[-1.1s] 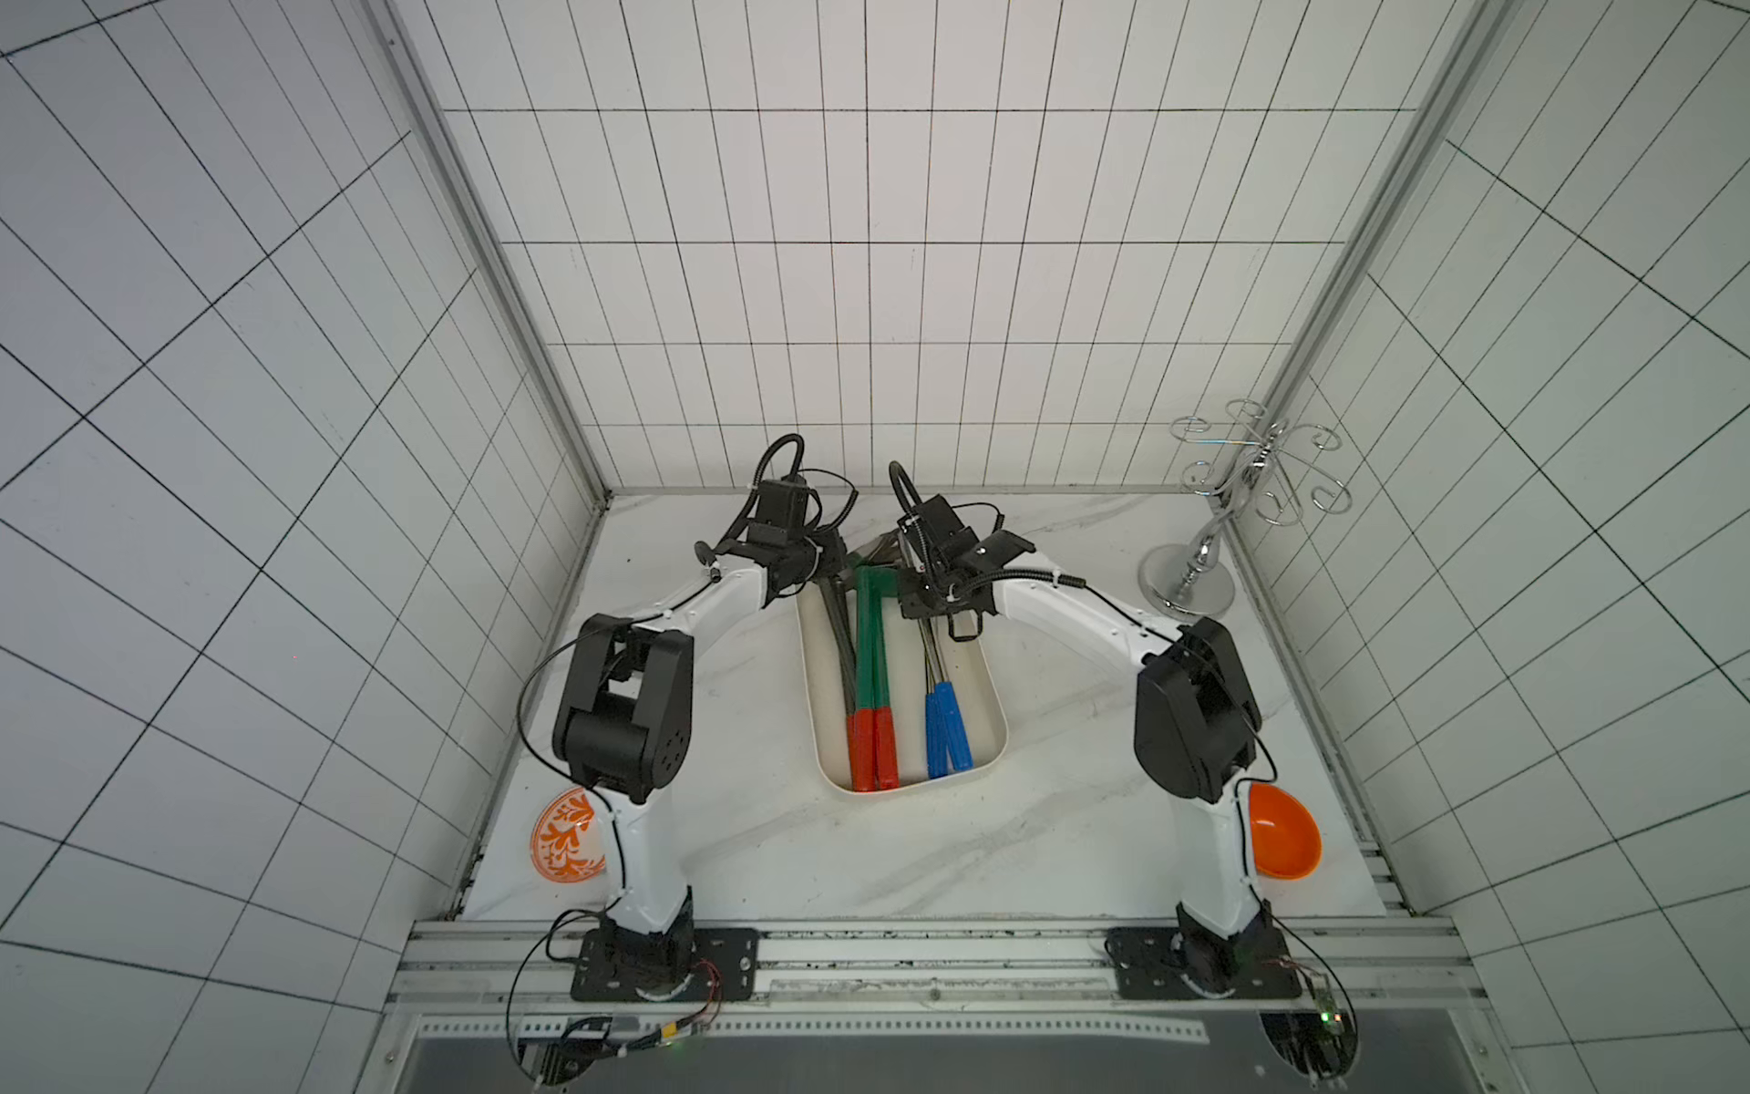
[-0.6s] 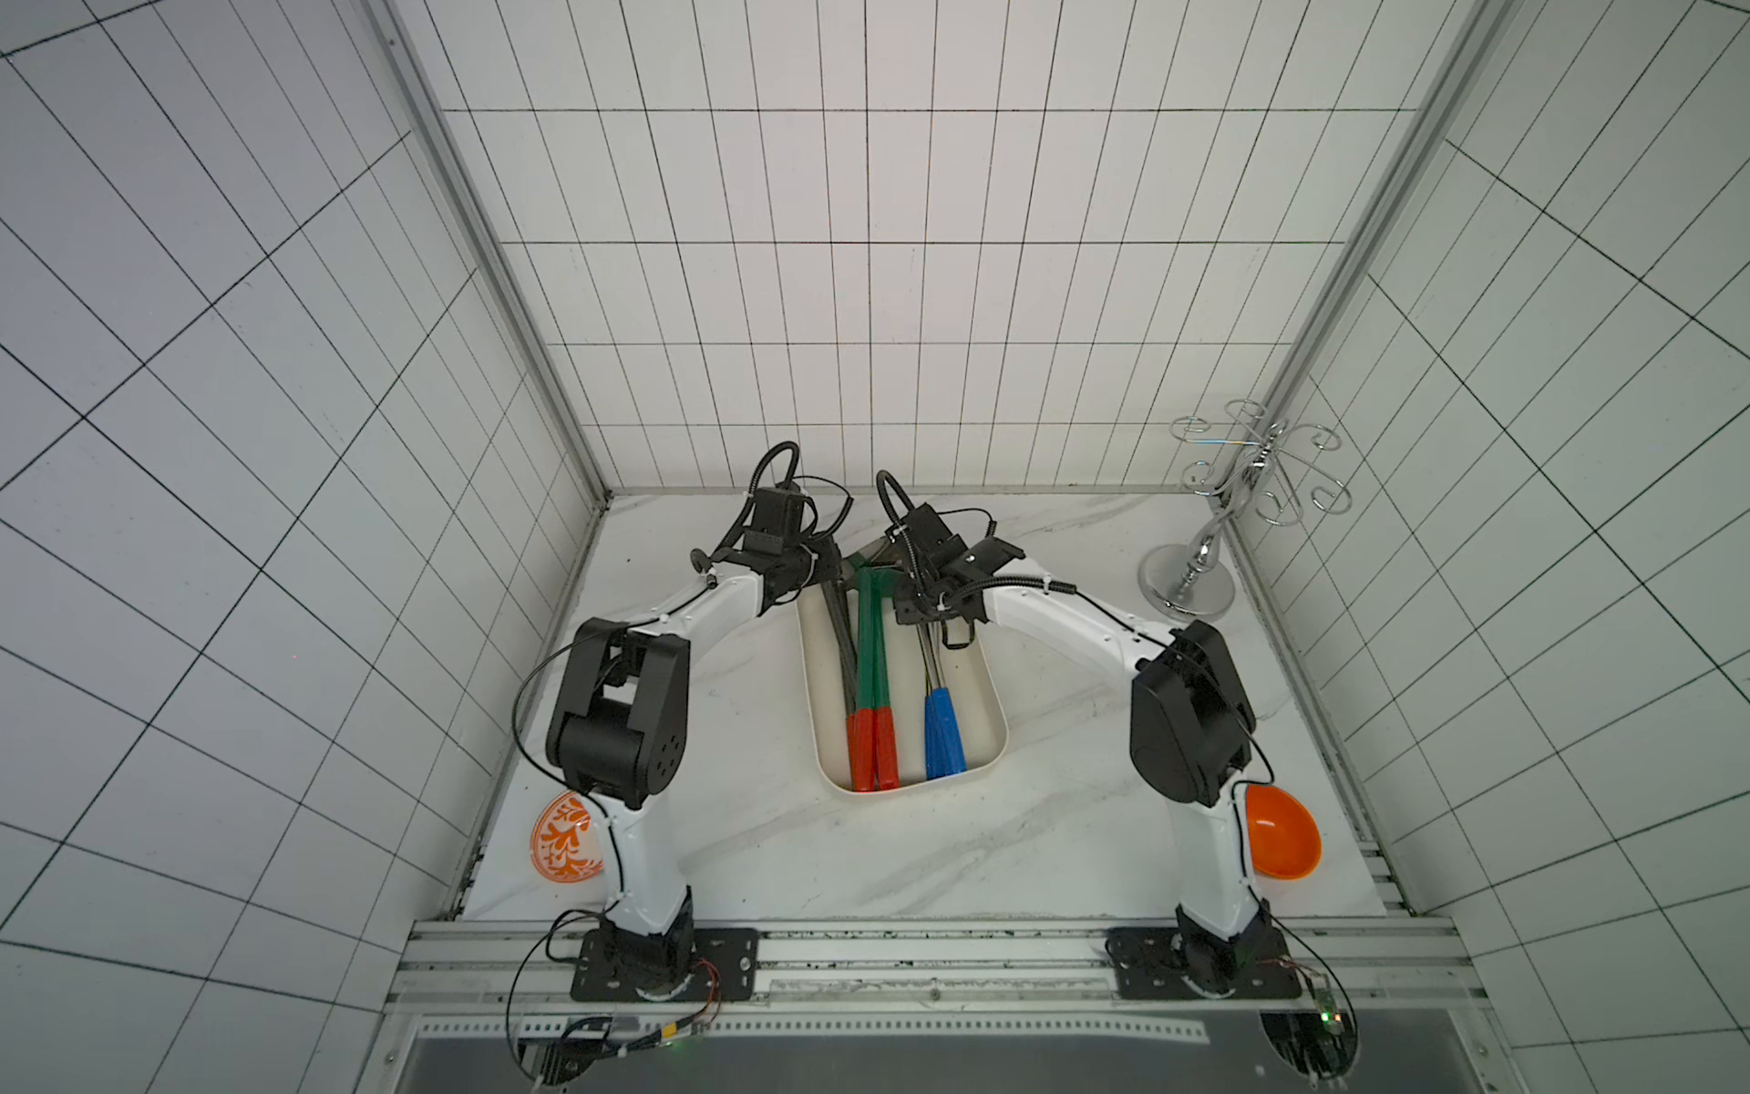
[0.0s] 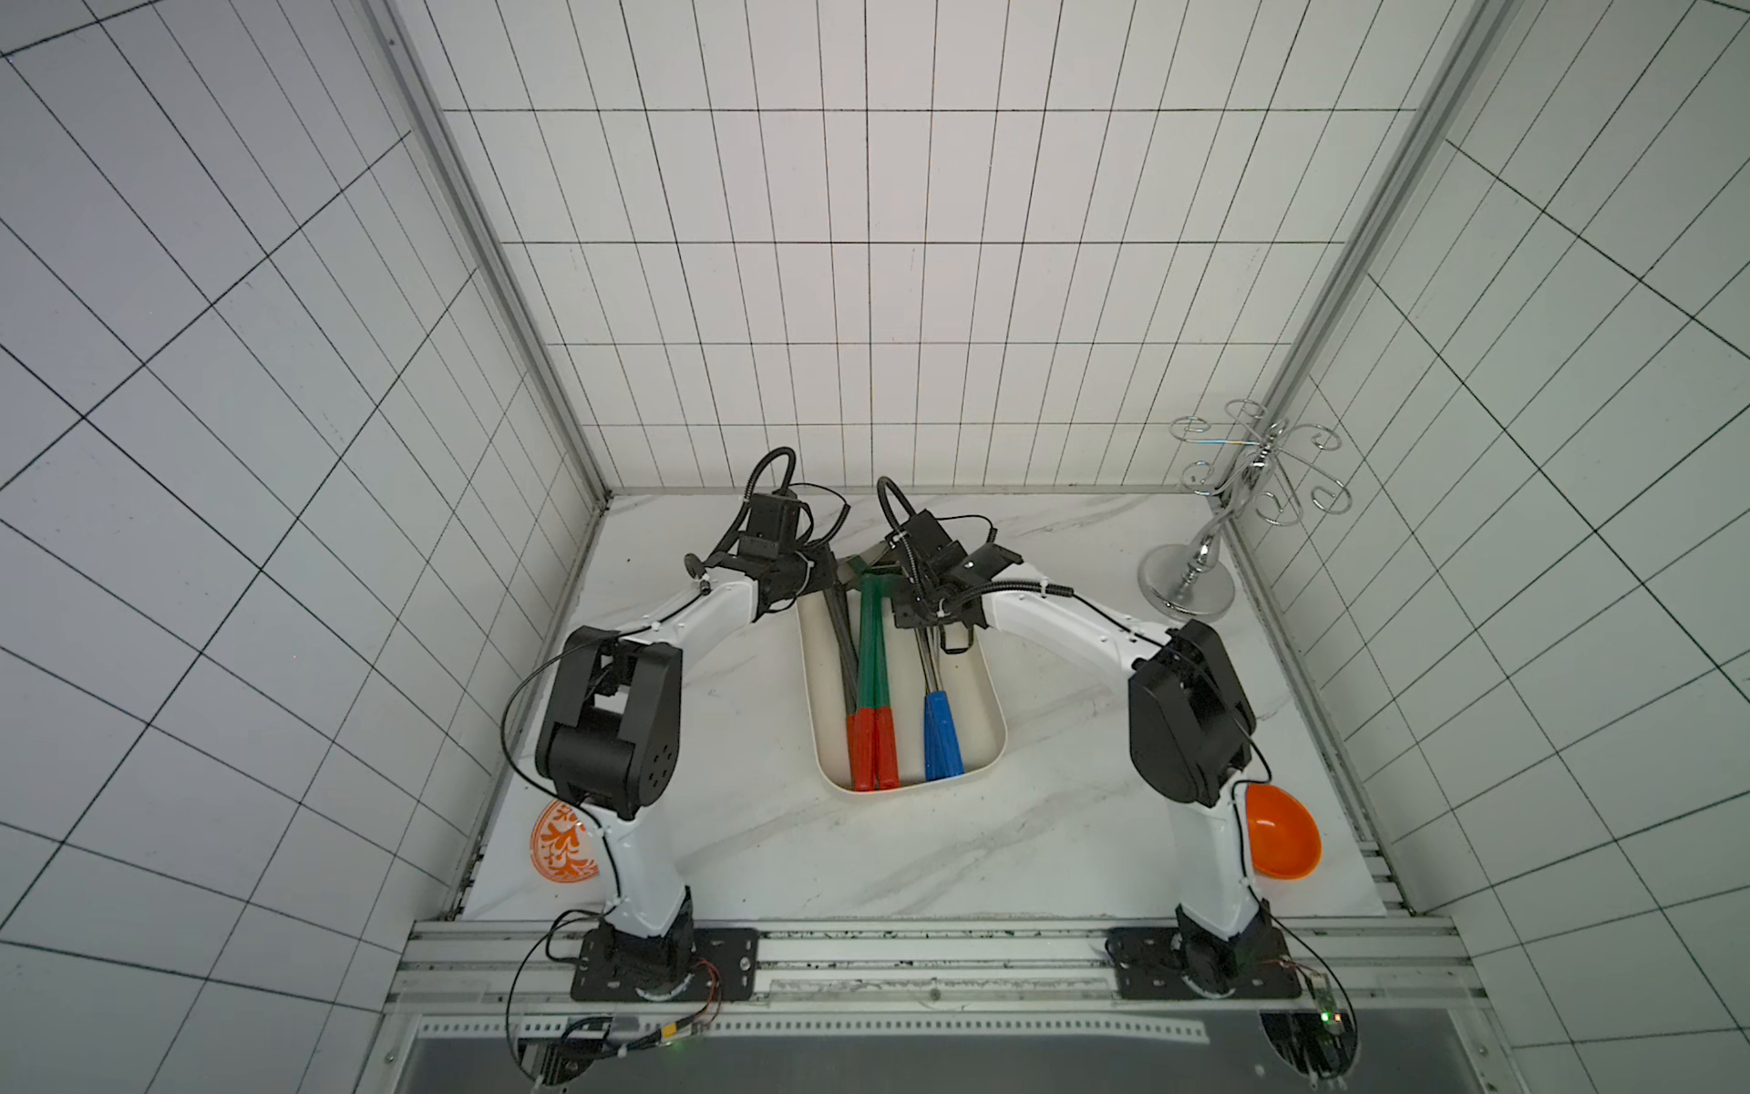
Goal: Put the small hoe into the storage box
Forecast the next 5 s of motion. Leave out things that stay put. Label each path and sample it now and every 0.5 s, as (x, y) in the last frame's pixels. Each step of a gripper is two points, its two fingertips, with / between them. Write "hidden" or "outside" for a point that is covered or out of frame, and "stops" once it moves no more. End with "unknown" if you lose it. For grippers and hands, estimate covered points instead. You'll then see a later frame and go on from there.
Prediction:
left gripper: (823, 558)/(834, 577) (823, 568)/(832, 589) (819, 572)/(828, 593) (805, 570)/(811, 593) (795, 571)/(800, 595) (793, 572)/(798, 596) stops
right gripper: (905, 618)/(922, 615) (921, 610)/(938, 609) (938, 602)/(954, 602) (938, 603)/(954, 603) (927, 611)/(943, 611) (917, 617)/(933, 617) (913, 618)/(930, 618) (924, 612)/(940, 612) (929, 612)/(948, 612) (925, 597)/(951, 600) (955, 574)/(965, 594)

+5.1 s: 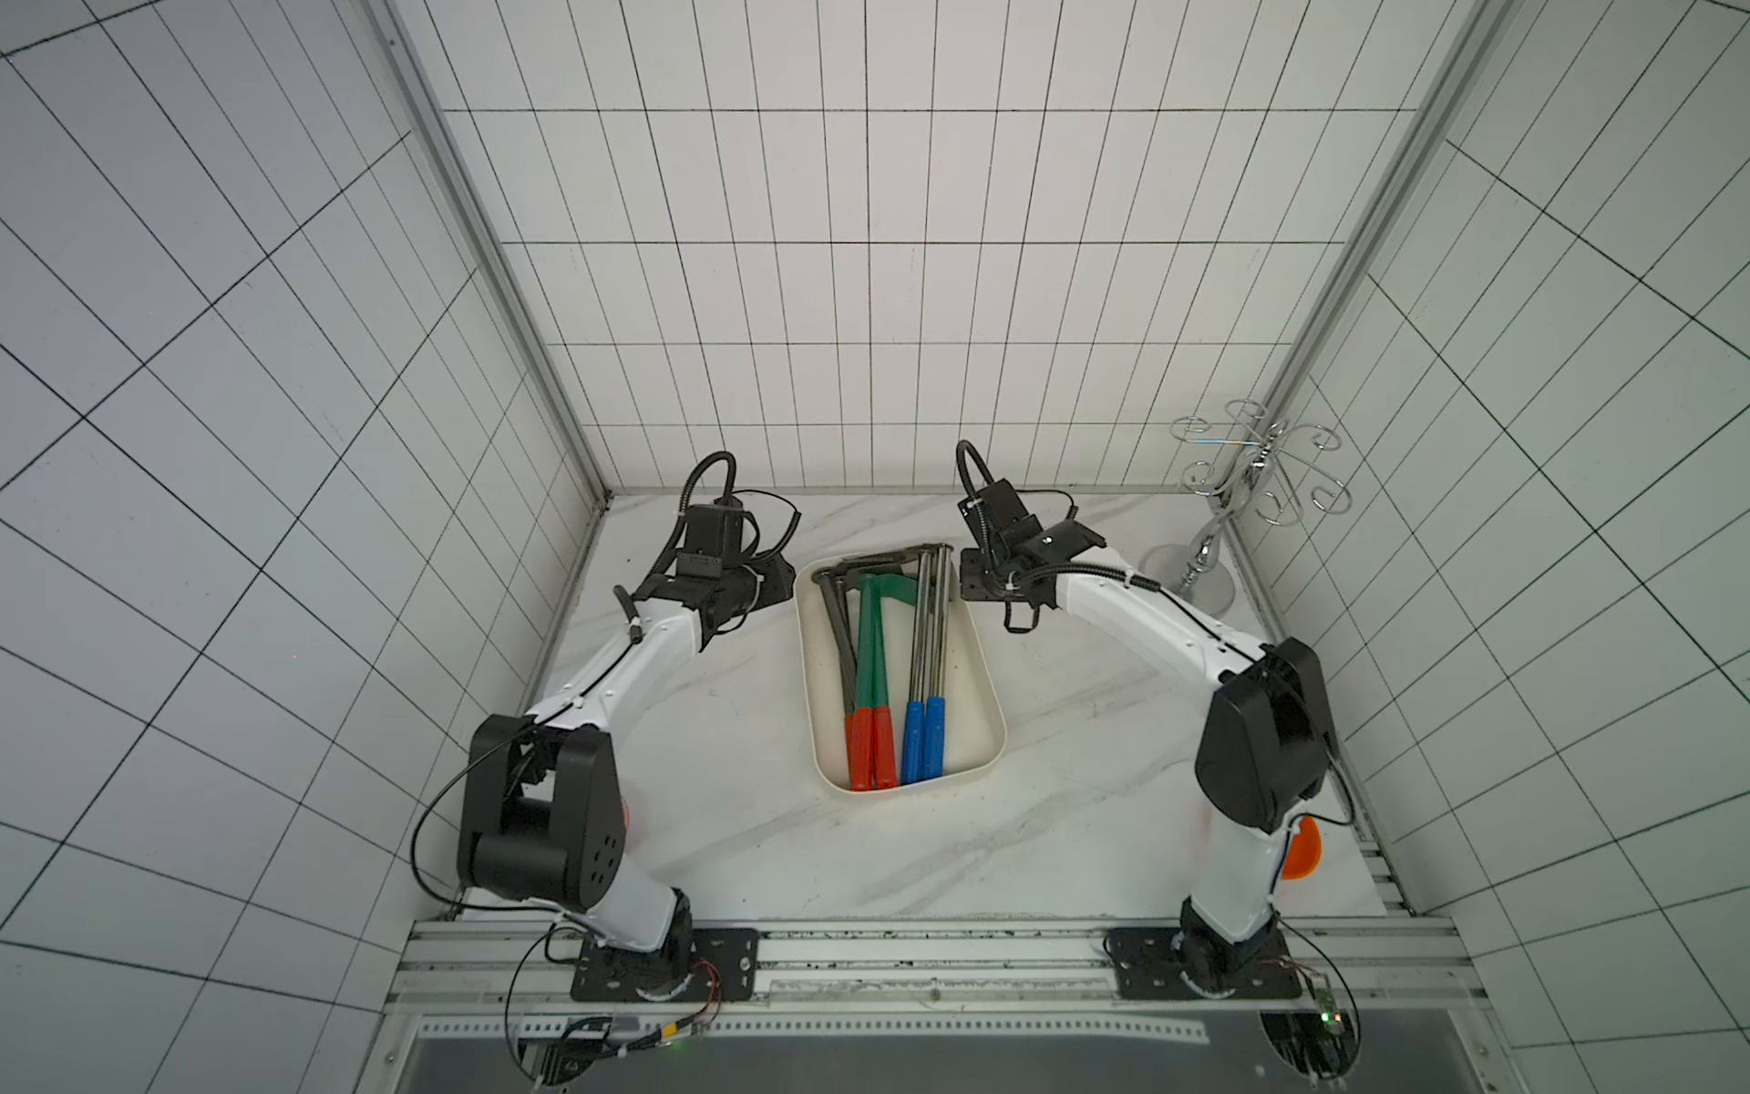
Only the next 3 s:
left gripper: (779, 563)/(787, 588) (726, 573)/(756, 581) (693, 614)/(732, 611) (676, 593)/(717, 587) (654, 592)/(697, 583) (687, 614)/(727, 611) (700, 610)/(741, 607)
right gripper: (962, 569)/(968, 593) (1013, 581)/(1043, 586) (1080, 586)/(1118, 583) (1151, 603)/(1192, 595) (1150, 619)/(1194, 614) (1137, 628)/(1181, 628) (1129, 632)/(1173, 635)

